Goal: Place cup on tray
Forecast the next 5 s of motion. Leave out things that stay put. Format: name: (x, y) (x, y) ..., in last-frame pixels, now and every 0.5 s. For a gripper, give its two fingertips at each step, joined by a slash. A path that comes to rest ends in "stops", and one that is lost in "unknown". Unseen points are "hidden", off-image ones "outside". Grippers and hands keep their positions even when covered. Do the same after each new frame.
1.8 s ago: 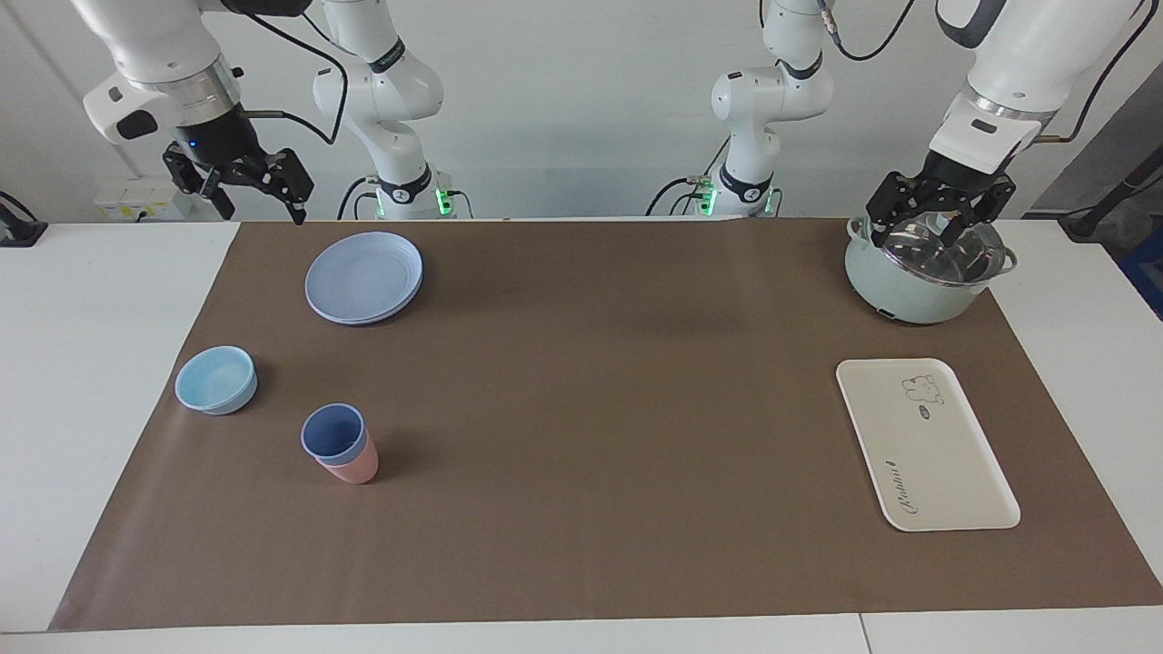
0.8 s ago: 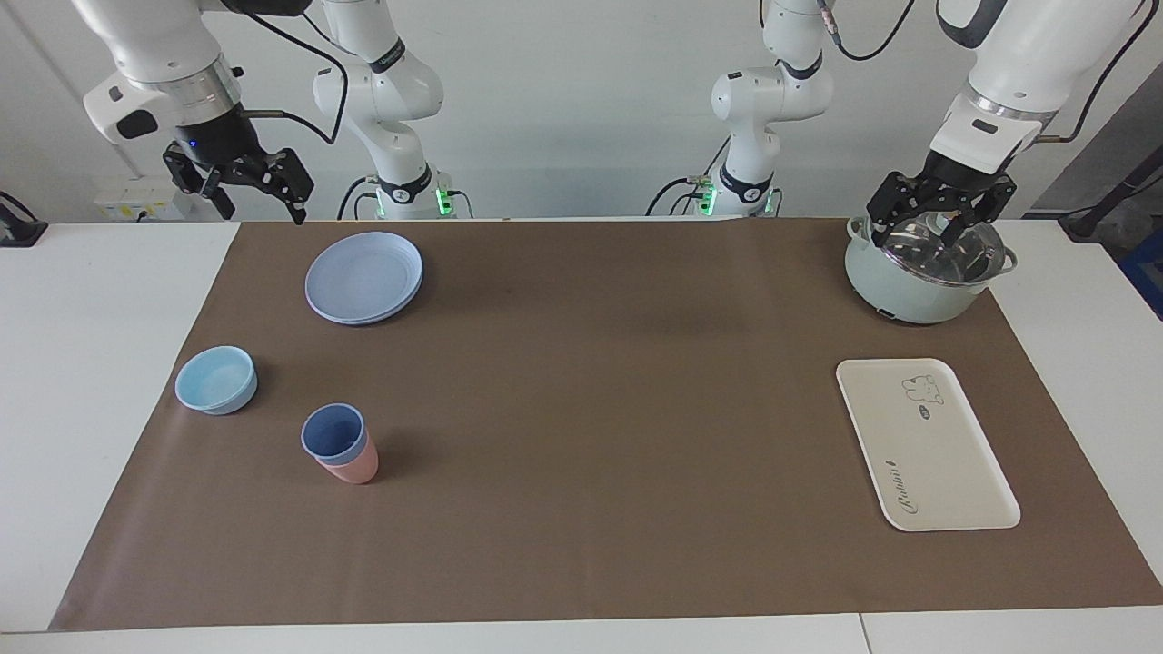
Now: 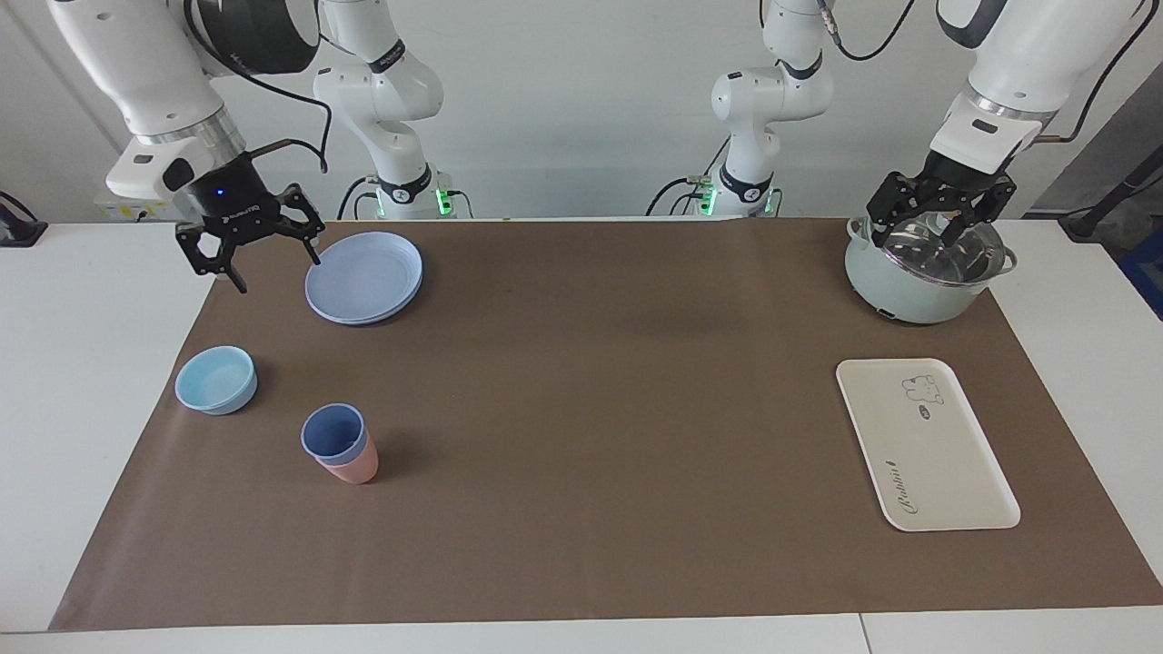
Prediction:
robot's left gripper: (882, 241)/(946, 240) (881, 241)/(946, 240) (870, 235)/(935, 235) (873, 235)/(938, 234) (875, 237)/(939, 237) (874, 239)/(938, 238) (875, 249)/(939, 248) (871, 246)/(933, 244) (865, 235)/(927, 235) stops
robot's right gripper: (247, 304)/(313, 273) (264, 348)/(322, 309) (290, 416)/(335, 371) (277, 435)/(322, 390) (309, 463)/(348, 416) (315, 470)/(353, 422) (321, 472)/(358, 425) (328, 474)/(365, 426) (329, 475)/(367, 427) (333, 475)/(370, 428) (344, 476)/(375, 435)

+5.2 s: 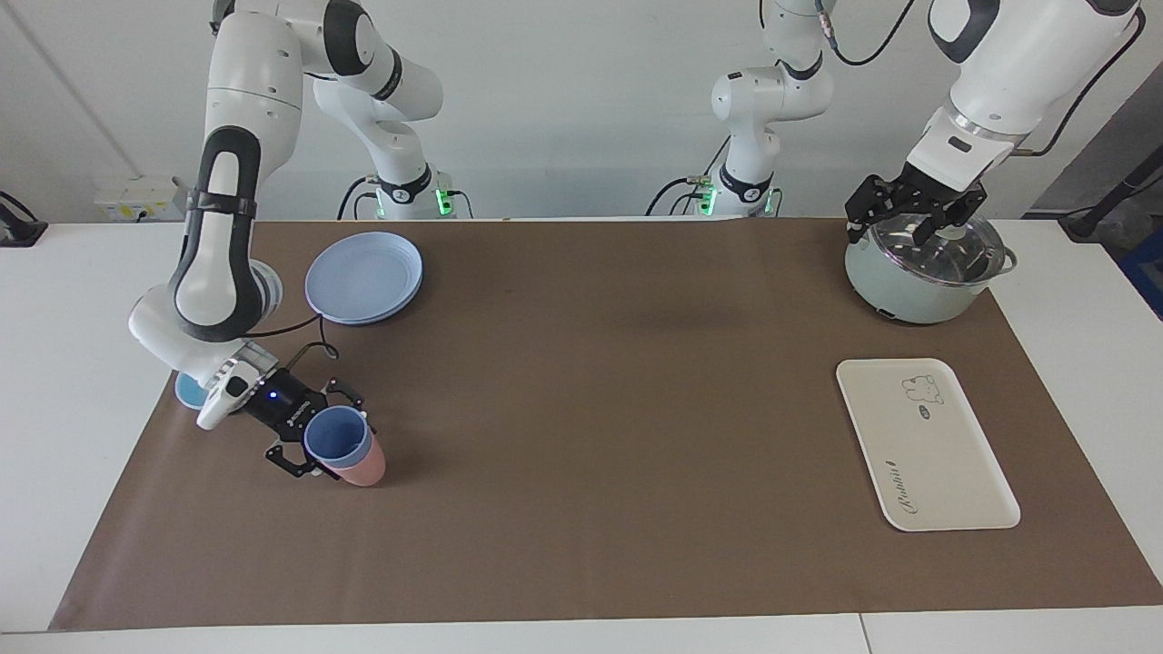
blue cup: (342, 443) (324, 439) (367, 411) (429, 383) (501, 358) (543, 340) (554, 332) (554, 332) (553, 334) (552, 334) (589, 336)
pink cup: (349, 452) (332, 449) (372, 420) (430, 390) (499, 364) (537, 346) stops
robot's left gripper: (857, 238)/(917, 239) (810, 270)/(863, 272) (795, 326)/(844, 327) (798, 375)/(836, 370) (694, 401)/(731, 394) (602, 378)/(641, 373) (580, 345)/(614, 342) (571, 337)/(596, 336) (583, 336)/(588, 336) (585, 335)/(587, 335) (595, 333)/(597, 333)
robot's right gripper: (341, 478)/(374, 437) (313, 477)/(355, 438) (345, 450)/(393, 414) (411, 412)/(461, 383) (475, 385)/(525, 362) (518, 359)/(565, 340) stops

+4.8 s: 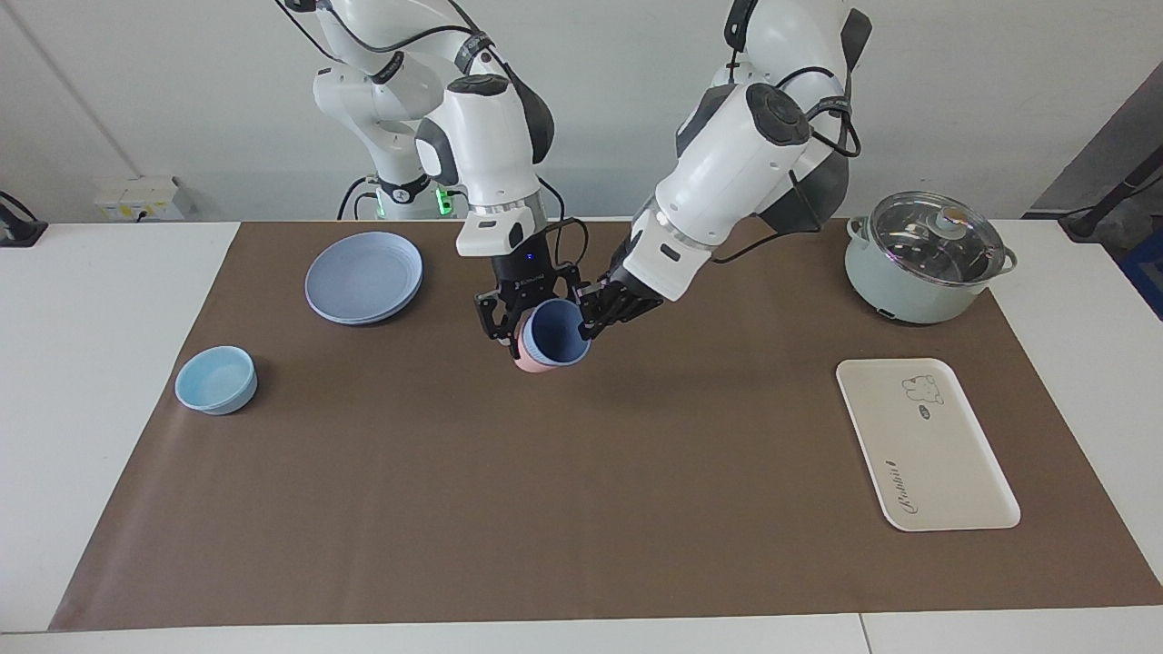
blue cup: (554, 334) (635, 339) (780, 361) (938, 377) (973, 404) (959, 414) (949, 422) stops
pink cup: (543, 340) (543, 340) (543, 340) (545, 341) (524, 354) (475, 369) (423, 382) (366, 384) (342, 395) (325, 421) (323, 447)
robot's left gripper: (587, 334)/(589, 334) (646, 328)/(648, 327) (843, 353)/(845, 353) (1000, 359)/(1002, 359) (1012, 389)/(1014, 388) (980, 398)/(982, 398) (984, 411)/(985, 411) (978, 413)/(991, 411) (973, 398)/(1011, 398) (936, 349)/(979, 347) (886, 264)/(943, 259)
robot's right gripper: (518, 358)/(565, 339) (518, 358)/(565, 339) (518, 358)/(565, 339) (518, 358)/(566, 339) (497, 371)/(546, 350) (453, 393)/(502, 362) (406, 408)/(454, 371) (346, 412)/(391, 369) (320, 433)/(361, 390) (312, 448)/(352, 405) (314, 477)/(349, 434)

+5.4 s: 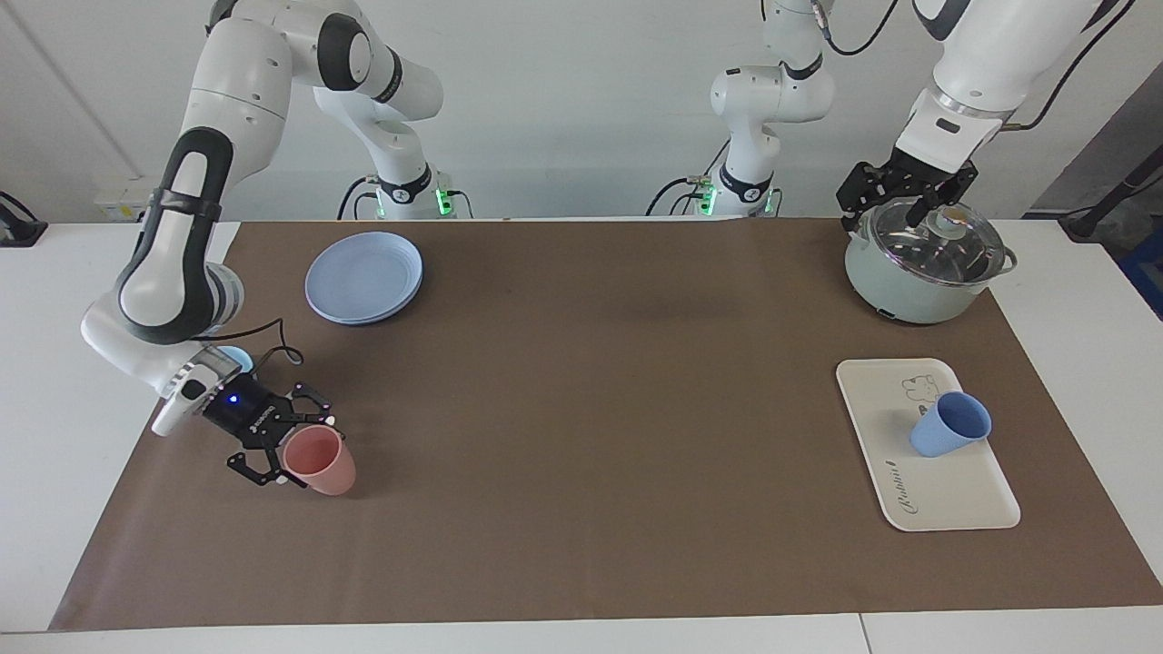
robot's left gripper: (851, 225)/(911, 221) (864, 213)/(926, 208) (869, 213)/(930, 207) (886, 228)/(946, 222) (873, 252)/(933, 247) (876, 264)/(936, 259) (864, 264)/(925, 261) (864, 264)/(925, 260) (868, 262)/(929, 260) stops
robot's right gripper: (308, 486)/(343, 443) (308, 488)/(343, 445) (313, 484)/(346, 443) (312, 484)/(345, 444) (305, 487)/(345, 440) (302, 488)/(344, 439) (260, 456)/(311, 404) (236, 421)/(297, 371) (212, 382)/(288, 358) (212, 305)/(283, 303) (216, 232)/(284, 232)

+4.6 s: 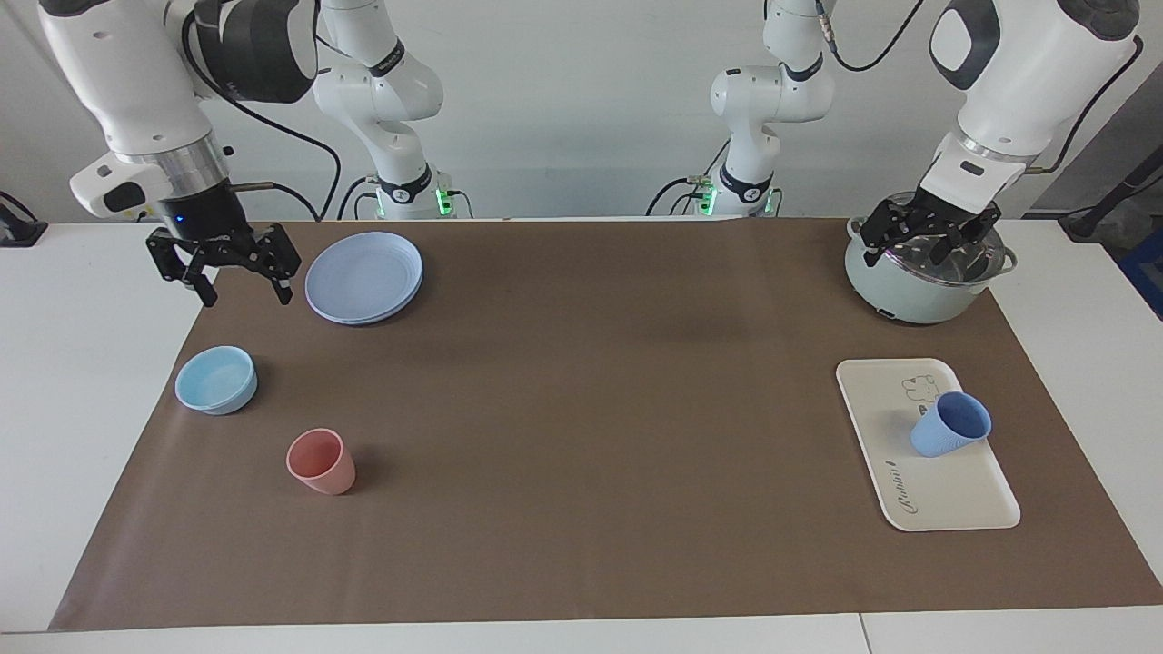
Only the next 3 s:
robot's right gripper: (213, 296)/(283, 295) (219, 219)/(288, 219) (230, 213)/(297, 214) (226, 235)/(292, 237) (231, 238)/(296, 241) (237, 230)/(303, 232) (237, 230)/(303, 232)

